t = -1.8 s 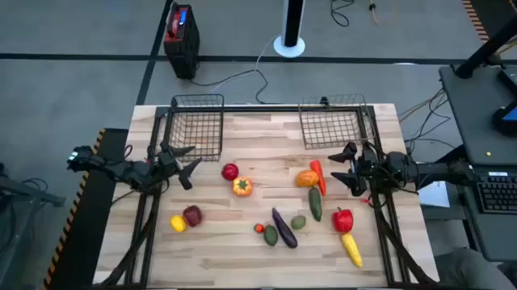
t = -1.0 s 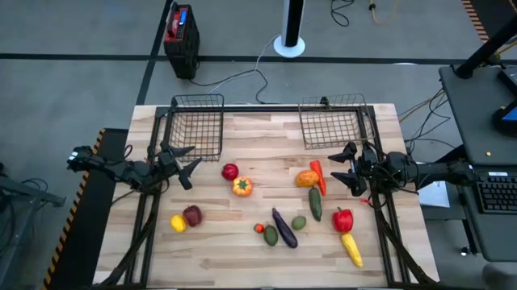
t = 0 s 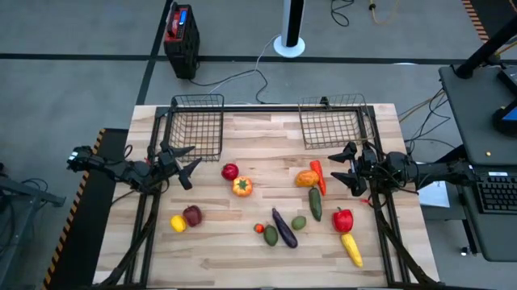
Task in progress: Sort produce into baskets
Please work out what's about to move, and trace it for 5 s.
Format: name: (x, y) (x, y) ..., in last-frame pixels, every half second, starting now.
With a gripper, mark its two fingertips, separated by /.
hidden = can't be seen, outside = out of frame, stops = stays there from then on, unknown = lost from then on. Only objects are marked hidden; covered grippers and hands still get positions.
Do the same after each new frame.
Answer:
robot's left gripper: (195, 148)/(202, 158) (195, 148)/(202, 158) (195, 148)/(202, 158) (197, 150)/(201, 159) (200, 156)/(200, 163) (197, 150)/(199, 156) (203, 160)/(203, 167) (212, 167)/(212, 178) (230, 180)/(231, 194) (239, 181)/(242, 198) (246, 181)/(248, 201)
robot's right gripper: (327, 176)/(325, 161) (327, 176)/(325, 161) (327, 176)/(325, 161) (326, 177)/(323, 164) (324, 171)/(323, 160) (318, 166)/(319, 154) (314, 165)/(318, 152) (314, 163)/(317, 150) (310, 166)/(314, 152) (308, 173)/(311, 160) (308, 180)/(310, 166)

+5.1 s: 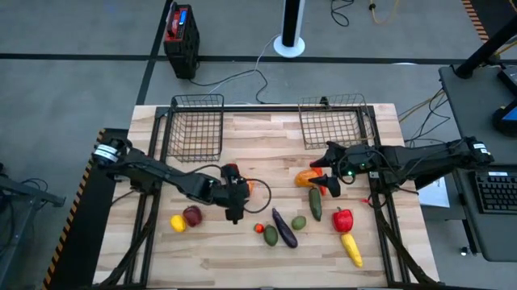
orange bell pepper: (242, 186) (242, 186) (242, 186) hidden hidden (250, 189) (228, 144) (201, 123) (197, 122) stops
robot's left gripper: (245, 180)/(247, 199) (244, 177)/(246, 196) (244, 177)/(246, 195) (244, 178)/(246, 196) (245, 180)/(247, 196) (252, 182)/(253, 199) (228, 133)/(233, 151) (193, 110)/(204, 122) (194, 113)/(204, 125) (198, 117)/(207, 129) (197, 118)/(205, 131)

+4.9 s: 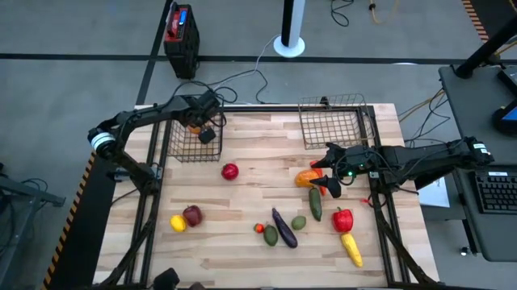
robot's left gripper: (196, 117)/(204, 129) (202, 116)/(208, 129) (203, 117)/(210, 130) (202, 117)/(210, 130) (198, 115)/(206, 129) (212, 119)/(221, 134) (219, 168)/(225, 189) (224, 198)/(226, 218) (226, 190)/(233, 209) (224, 189)/(230, 208) (219, 189)/(225, 209)
robot's right gripper: (310, 181)/(311, 167) (310, 181)/(311, 167) (310, 181)/(311, 167) (310, 181)/(311, 167) (310, 181)/(311, 167) (309, 180)/(311, 167) (309, 180)/(311, 167) (309, 180)/(311, 167) (305, 177)/(307, 163) (295, 188)/(299, 175) (312, 196)/(313, 179)

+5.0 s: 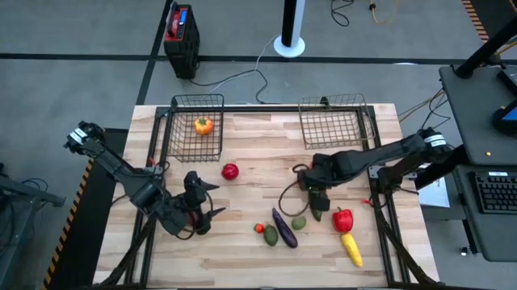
robot's left gripper: (219, 189)/(225, 209) (216, 189)/(222, 209) (216, 182)/(222, 202) (211, 170)/(220, 189) stops
robot's right gripper: (312, 196)/(313, 179) (307, 190)/(308, 173) (308, 190)/(310, 174) (307, 188)/(310, 172) (306, 187)/(307, 171) (305, 188)/(306, 173) (304, 187)/(305, 174) (288, 181)/(290, 168) (297, 125)/(307, 115) (324, 111)/(336, 106) (327, 120)/(338, 116)

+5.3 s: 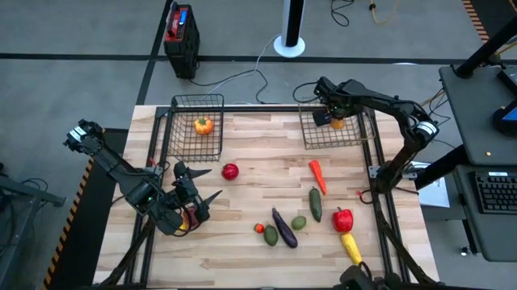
robot's right gripper: (329, 120)/(340, 116) (327, 120)/(339, 118) (325, 124)/(336, 122) (324, 123)/(336, 122) (322, 120)/(336, 118) (316, 111)/(330, 108) (301, 128)/(311, 117) (262, 164)/(264, 147) (243, 172)/(242, 155) (236, 177)/(232, 160) (241, 175)/(233, 160)

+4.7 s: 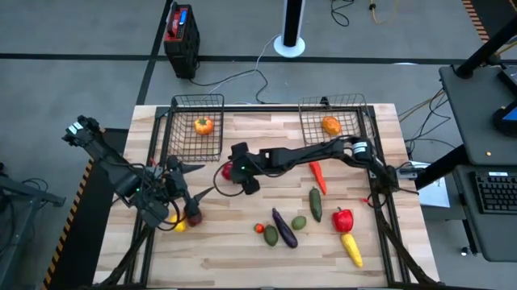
large red tomato: (230, 172) (230, 172) (231, 173) (232, 175) (232, 175) (238, 173) (237, 170) (242, 168) (250, 182) (250, 186) (250, 186)
robot's left gripper: (205, 167)/(214, 186) (205, 166)/(214, 186) (205, 166)/(214, 186) (205, 166)/(214, 186) (205, 166)/(214, 186) (205, 168)/(214, 187) (207, 170)/(215, 189) (210, 167)/(221, 186) (231, 185)/(230, 207) (233, 179)/(232, 199) (246, 175)/(249, 196)
robot's right gripper: (236, 178)/(231, 161) (241, 175)/(231, 161) (238, 176)/(228, 163) (239, 179)/(229, 167) (238, 181)/(230, 169) (244, 179)/(241, 163) (236, 175)/(237, 157) (240, 174)/(244, 157) (250, 184)/(254, 171) (249, 189)/(253, 177) (248, 189)/(253, 177)

